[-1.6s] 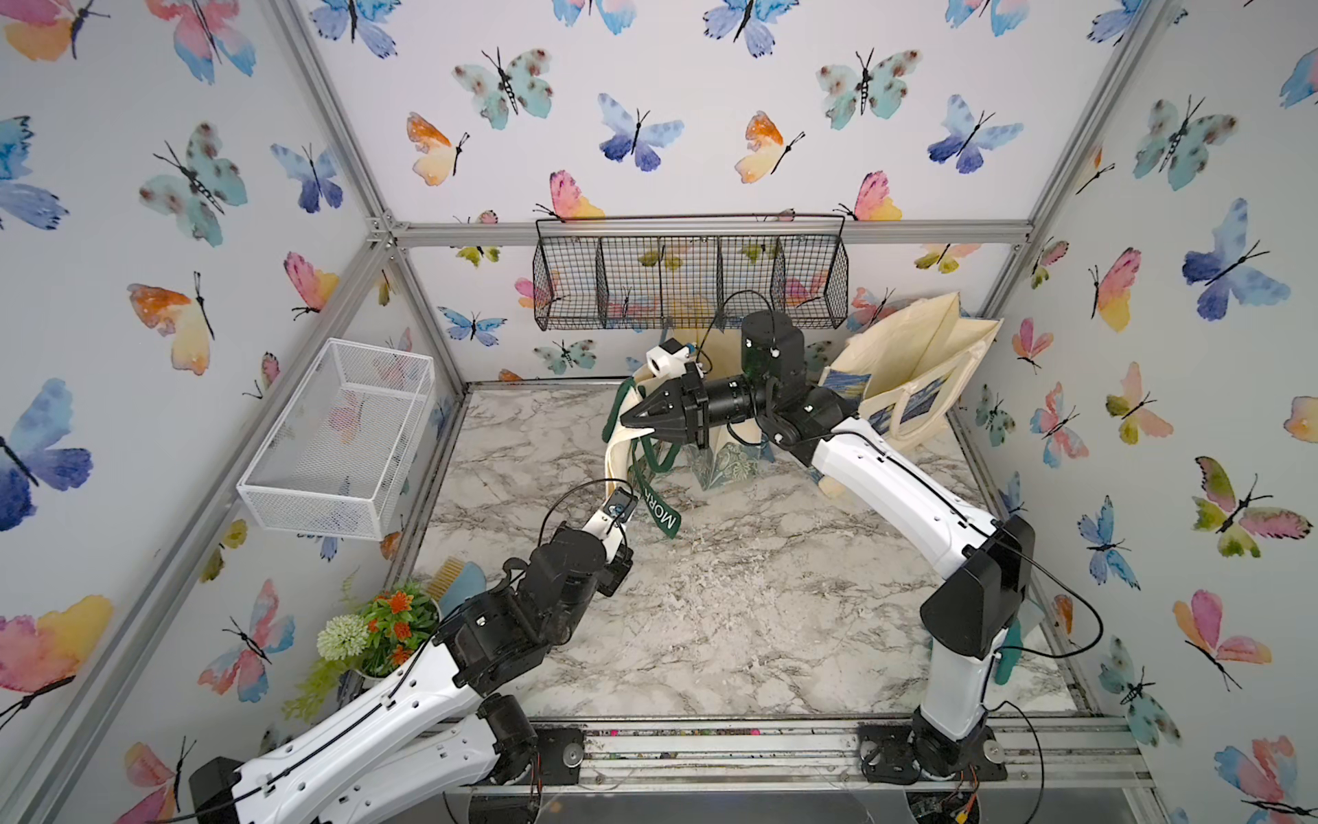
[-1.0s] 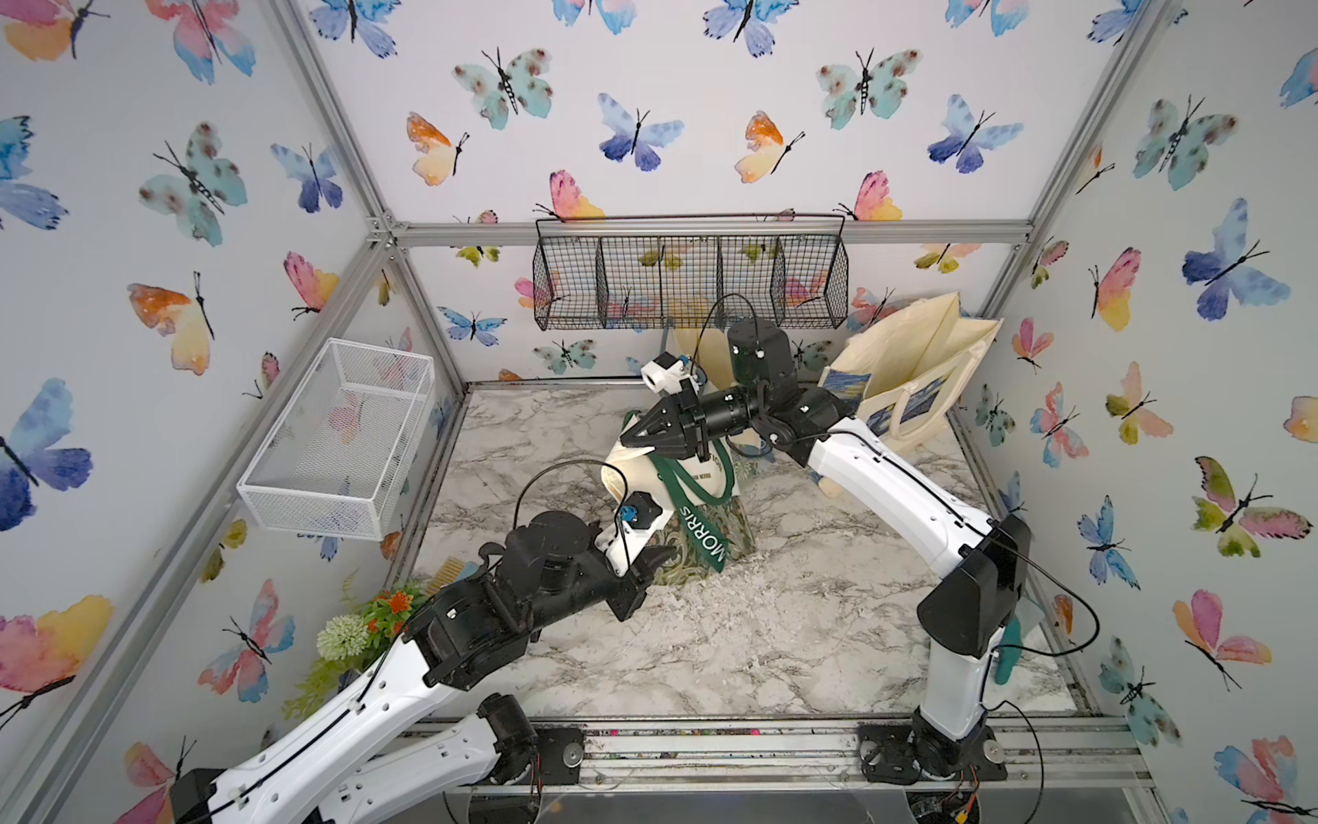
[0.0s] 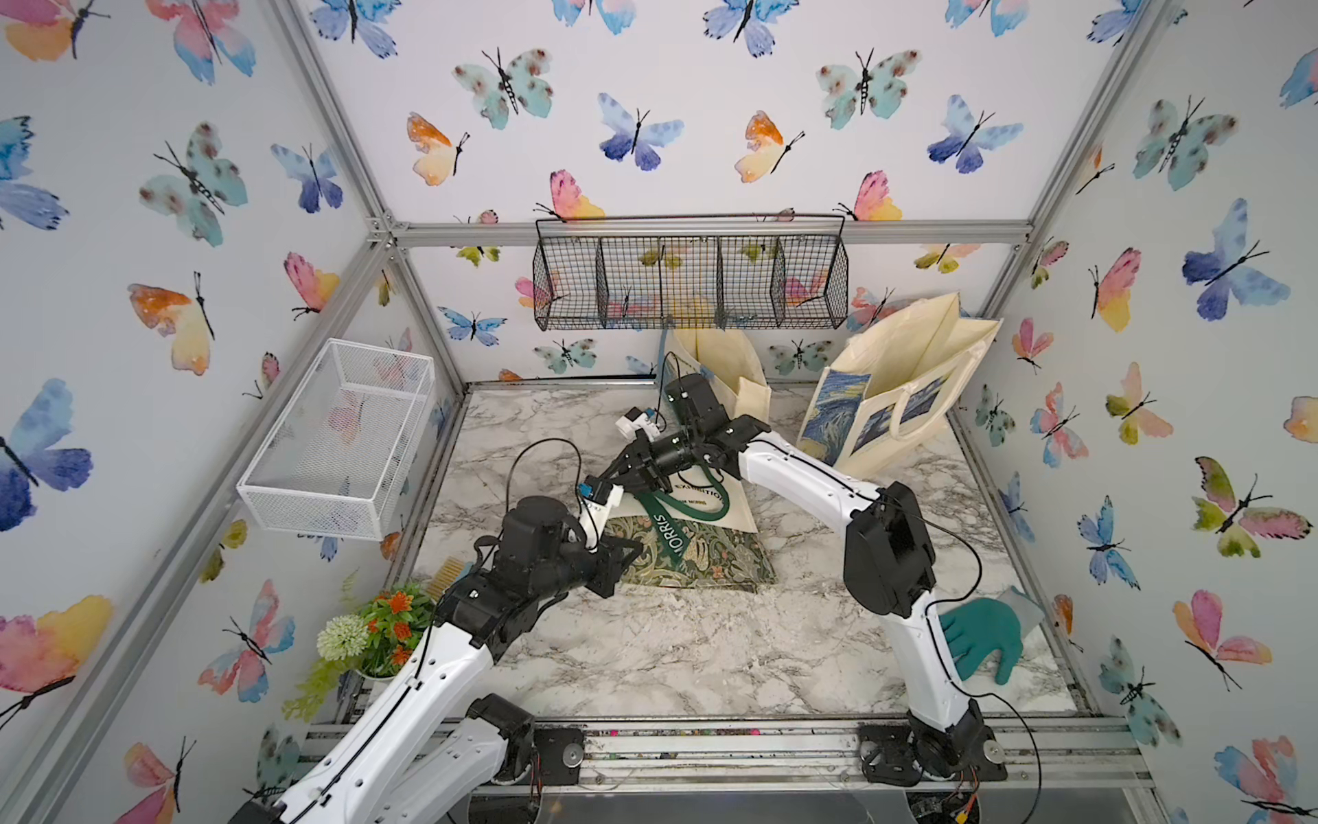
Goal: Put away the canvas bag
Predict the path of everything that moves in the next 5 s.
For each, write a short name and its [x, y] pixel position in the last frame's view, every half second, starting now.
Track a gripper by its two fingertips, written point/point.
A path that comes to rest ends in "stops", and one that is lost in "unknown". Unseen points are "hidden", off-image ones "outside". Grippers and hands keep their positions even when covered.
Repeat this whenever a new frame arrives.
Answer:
canvas tote bag with green handles: [686, 529] [698, 558] [707, 581] [711, 586] [713, 585] [721, 584] [731, 585] [733, 585] [717, 580] [699, 574] [675, 560]
robot's left gripper: [634, 541]/[638, 543] [627, 577]/[630, 578] [586, 525]/[615, 525] [580, 523]/[611, 523] [597, 553]/[626, 550] [599, 566]/[628, 560] [605, 572]/[633, 565] [613, 569]/[638, 562] [619, 564]/[642, 557] [607, 540]/[630, 532] [592, 498]/[612, 489]
robot's right gripper: [598, 480]/[600, 482] [610, 520]/[612, 522] [624, 527]/[627, 529] [611, 507]/[623, 527] [720, 490]/[742, 499] [767, 532]/[795, 536] [776, 530]/[804, 534] [784, 534]/[812, 537] [791, 541]/[817, 545] [760, 550]/[783, 552] [745, 552]/[767, 556]

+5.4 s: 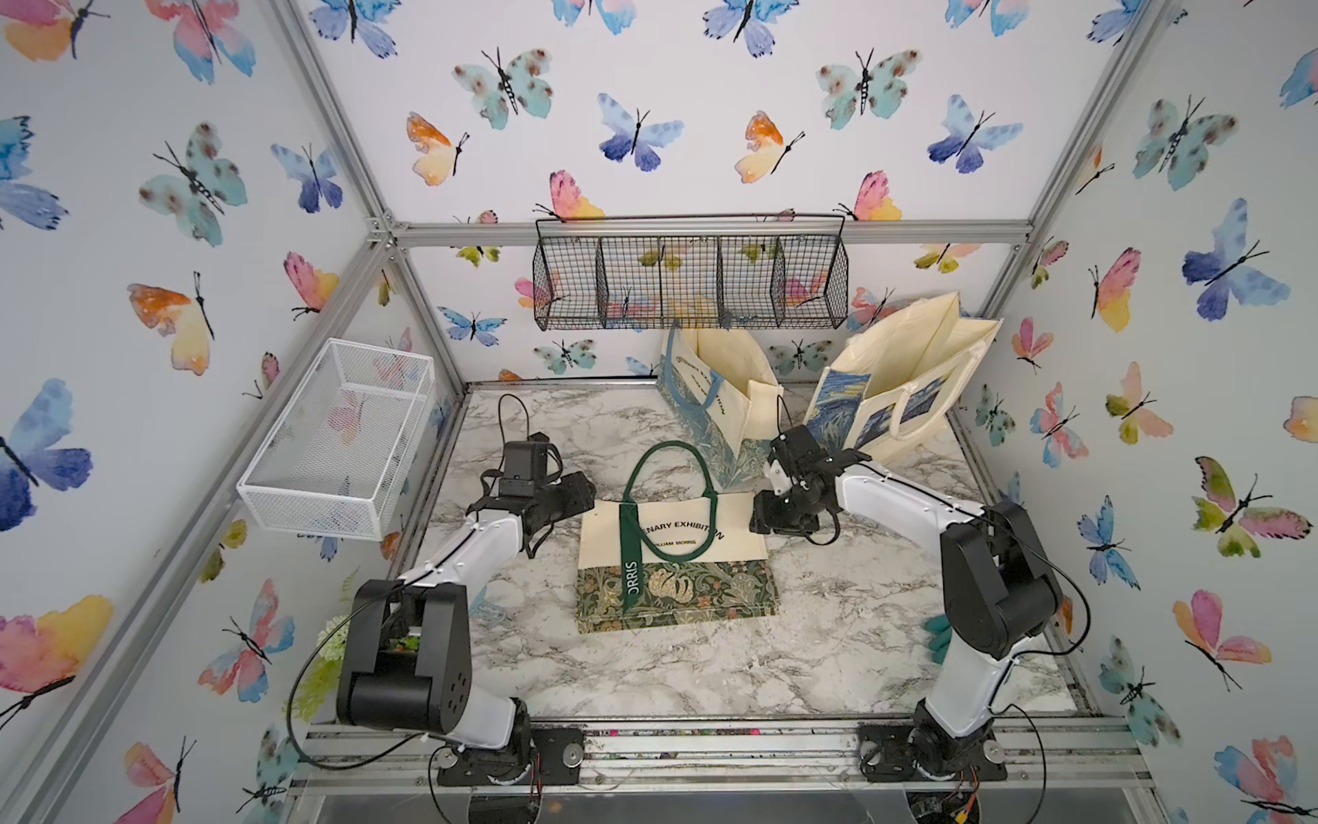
robot's left gripper: [568, 498]/[594, 489] [602, 499]/[624, 494] [589, 517]/[611, 508] [590, 513]/[611, 503] [590, 494]/[611, 483] [589, 517]/[609, 507] [634, 555]/[644, 550] [623, 591]/[631, 583] [613, 598]/[621, 588] [607, 591]/[613, 585] [611, 555]/[612, 554]
robot's right gripper: [751, 522]/[776, 524] [711, 498]/[729, 503] [710, 523]/[728, 530] [710, 526]/[727, 533] [710, 528]/[727, 535] [710, 527]/[727, 534] [667, 561]/[677, 563] [683, 603]/[692, 607] [716, 603]/[726, 608] [711, 556]/[717, 559] [711, 548]/[711, 548]

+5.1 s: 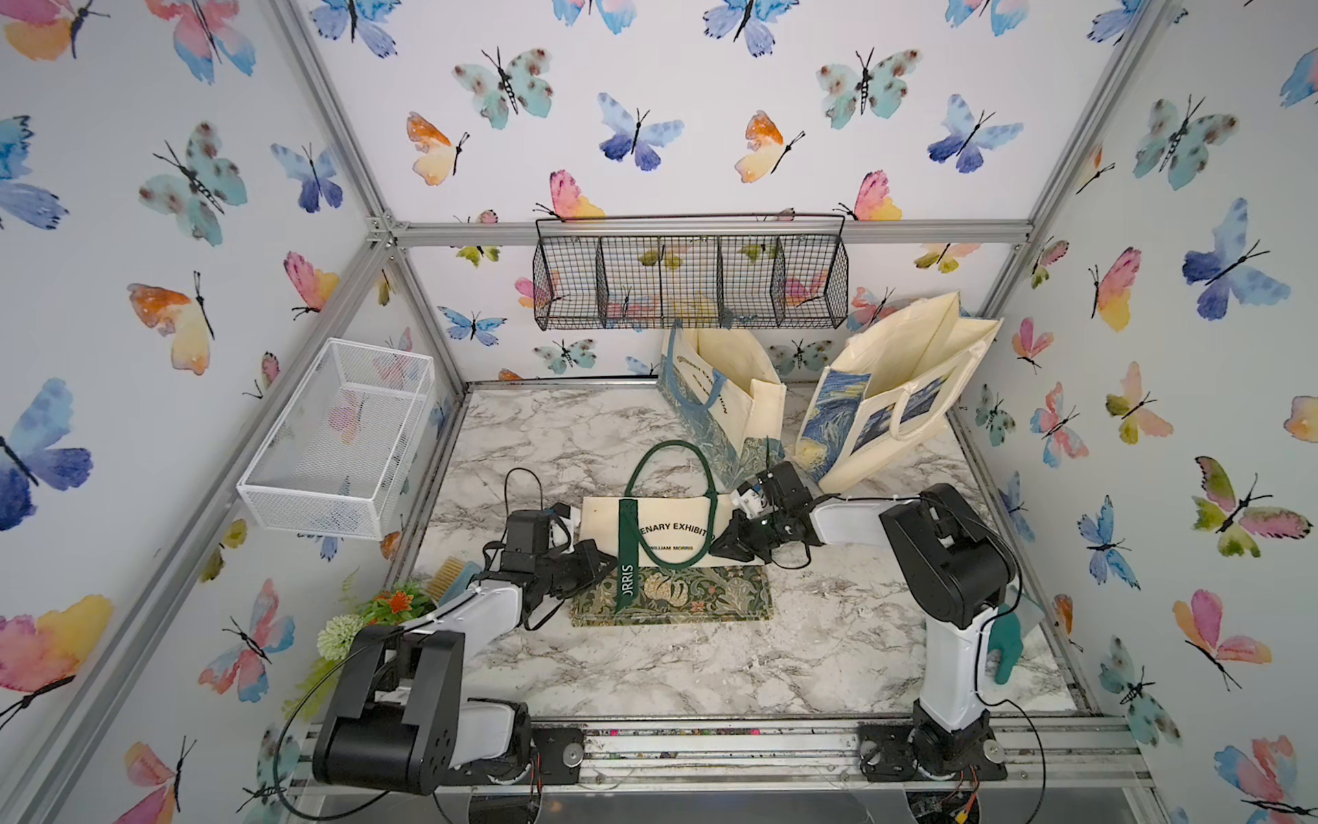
canvas tote bag with green handles: [671, 556] [671, 556] [671, 556] [671, 556] [671, 556] [670, 556] [668, 561] [673, 571] [680, 583] stops
robot's left gripper: [615, 563]/[616, 562] [629, 572]/[630, 571] [629, 572]/[630, 571] [621, 553]/[637, 548] [589, 561]/[609, 552] [571, 571]/[593, 561] [573, 579]/[593, 570] [582, 603]/[604, 595] [584, 609]/[605, 601] [585, 609]/[606, 601] [592, 544]/[619, 536]
robot's right gripper: [711, 546]/[711, 546] [704, 536]/[704, 536] [691, 416]/[691, 416] [727, 497]/[736, 503] [752, 532]/[782, 537] [750, 546]/[778, 550] [732, 548]/[759, 551] [742, 564]/[770, 567] [745, 572]/[772, 576] [745, 576]/[772, 581] [743, 502]/[790, 504]

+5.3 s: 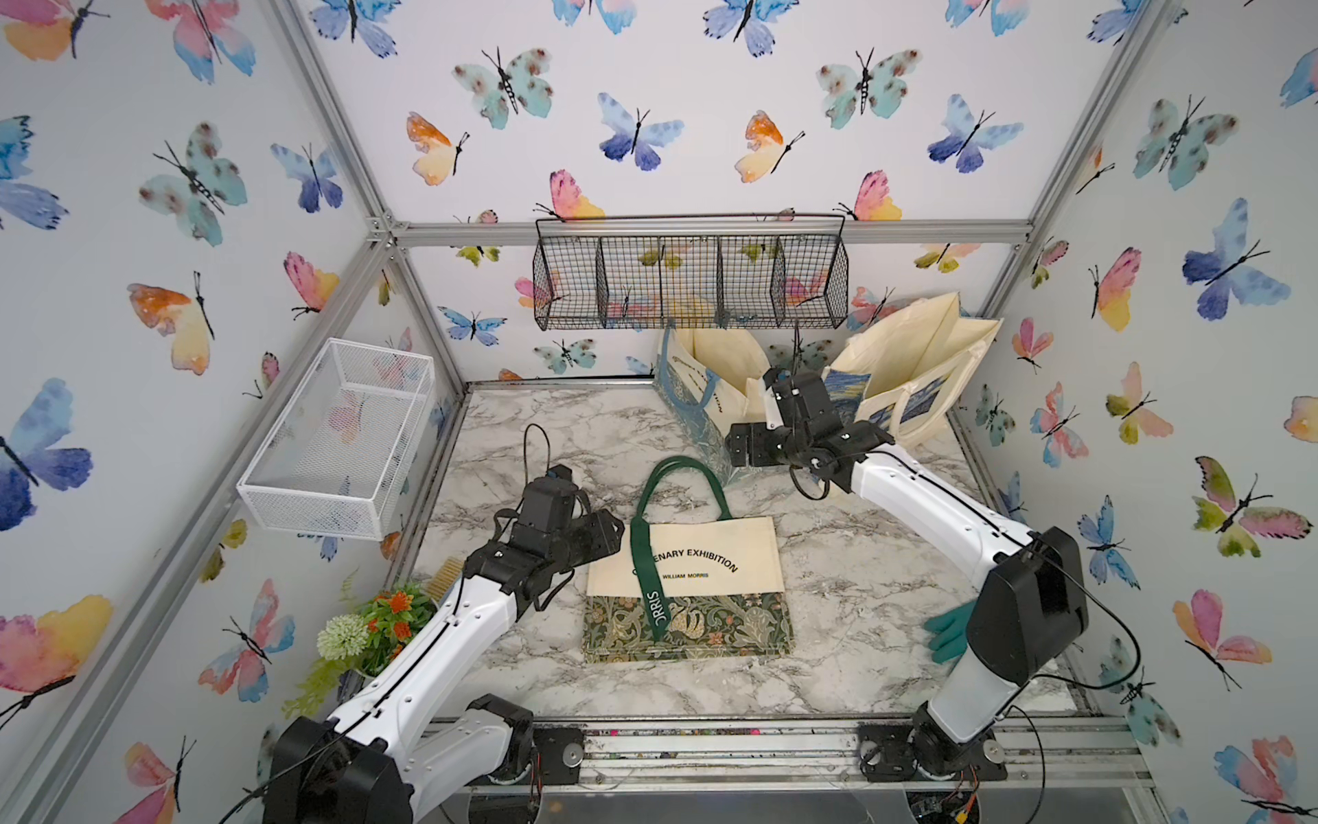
canvas tote bag with blue handles: [719, 402] [719, 402] [721, 402] [721, 402] [721, 402] [721, 402] [721, 402] [714, 403] [707, 412] [700, 442] [701, 497]
robot's left gripper: [597, 535]/[623, 527] [607, 533]/[631, 526] [608, 532]/[632, 525] [608, 531]/[632, 524] [610, 532]/[634, 525] [610, 533]/[634, 526] [610, 534]/[634, 527] [610, 534]/[634, 527] [611, 534]/[635, 527] [612, 529]/[635, 522] [600, 482]/[624, 475]
robot's right gripper: [731, 435]/[779, 433] [735, 401]/[785, 395] [748, 397]/[793, 392] [734, 394]/[769, 387] [737, 398]/[763, 394] [739, 406]/[753, 404] [748, 403]/[751, 403] [743, 395]/[746, 395] [737, 397]/[739, 397] [731, 440]/[734, 439] [763, 506]/[766, 504]

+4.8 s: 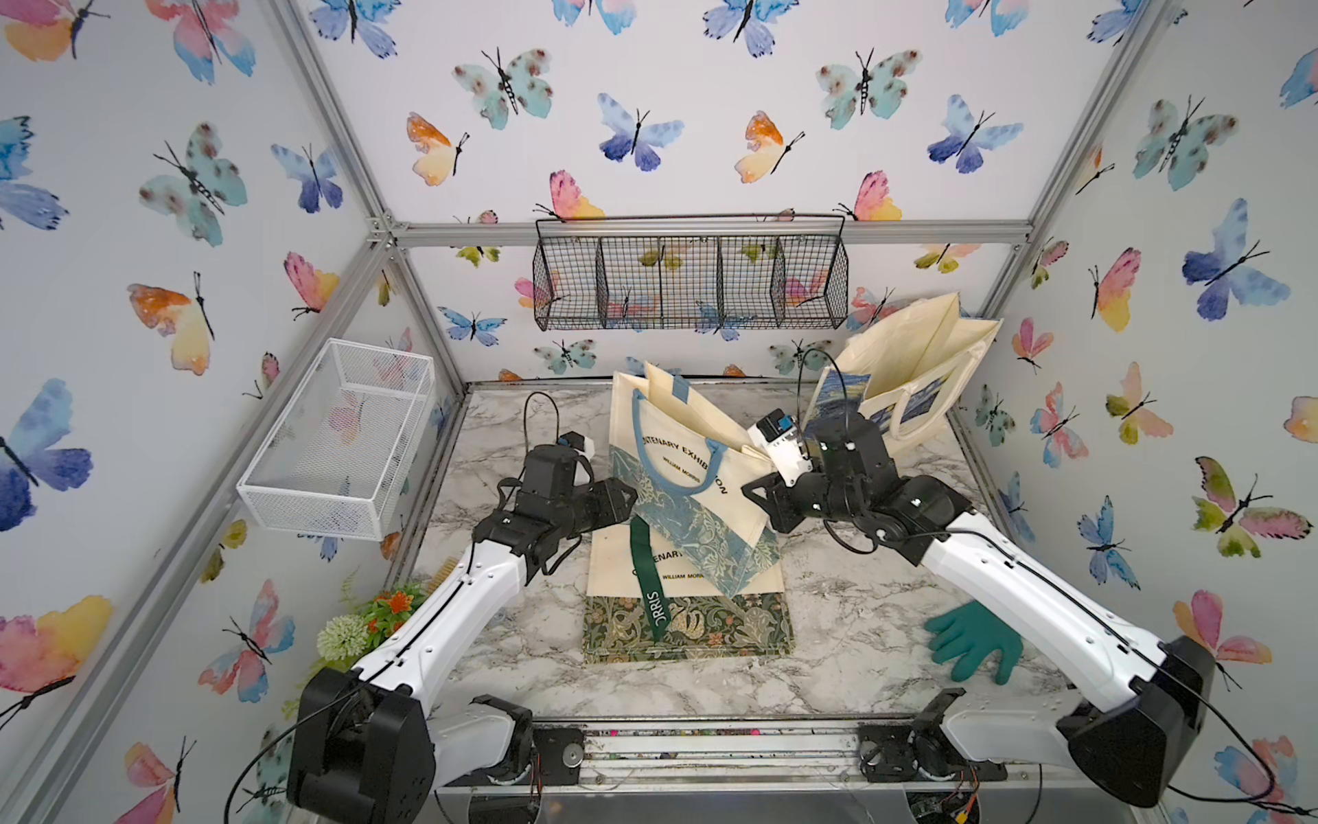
canvas tote bag with blue handles: [696, 480] [711, 531] [718, 545] [722, 550] [723, 550] [723, 550] [725, 552] [727, 553] [730, 552] [740, 545] [750, 538]
robot's left gripper: [610, 499]/[634, 493] [574, 461]/[599, 454] [578, 468]/[602, 460] [591, 489]/[612, 482] [610, 495]/[626, 491] [629, 494]/[645, 490] [639, 488]/[655, 485] [639, 489]/[655, 485] [637, 490]/[654, 486] [603, 469]/[625, 467] [591, 438]/[616, 439]
robot's right gripper: [747, 486]/[750, 484] [770, 543]/[772, 541] [769, 565]/[789, 547] [714, 458]/[744, 436] [648, 431]/[675, 420] [649, 447]/[672, 437] [638, 469]/[661, 454] [643, 473]/[658, 462] [649, 477]/[663, 465] [659, 472]/[661, 470] [694, 447]/[697, 446]

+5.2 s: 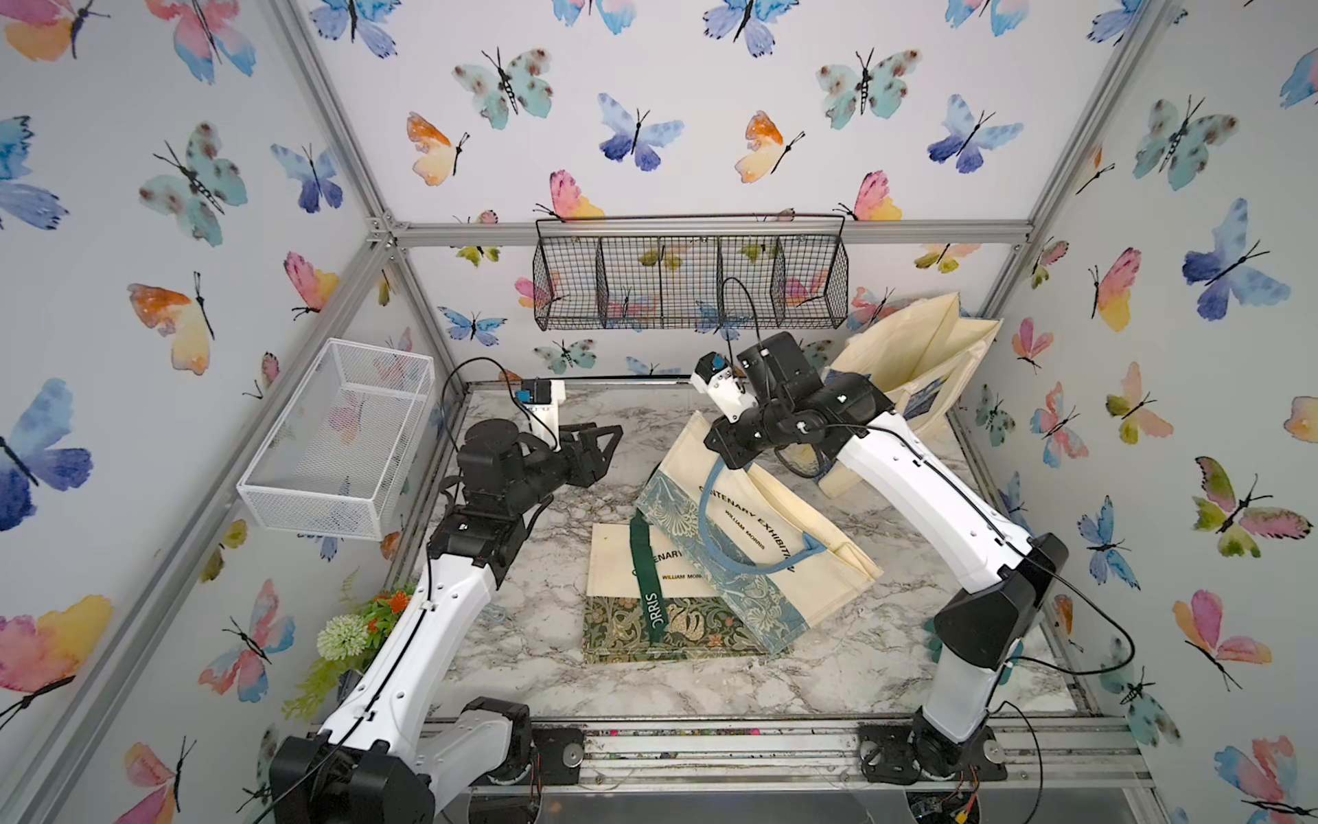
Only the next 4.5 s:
canvas tote bag with blue handles: [754, 536] [755, 541] [766, 558] [761, 579] [751, 584] [743, 575] [760, 553] [780, 531] [785, 517] [802, 504]
robot's left gripper: [594, 426]/[619, 429] [615, 424]/[638, 434] [629, 414]/[649, 429] [659, 439]/[664, 464] [695, 467]/[693, 498] [696, 472]/[696, 501] [706, 501]/[706, 505] [711, 503]/[713, 516] [711, 524]/[712, 527] [712, 532]/[713, 538]
robot's right gripper: [709, 438]/[711, 437] [716, 445]/[718, 444] [721, 469]/[723, 468] [715, 508]/[716, 507] [711, 513]/[711, 511] [710, 503]/[711, 501] [716, 474]/[718, 472] [731, 454]/[733, 452] [744, 440]/[746, 438] [766, 418]/[769, 416]

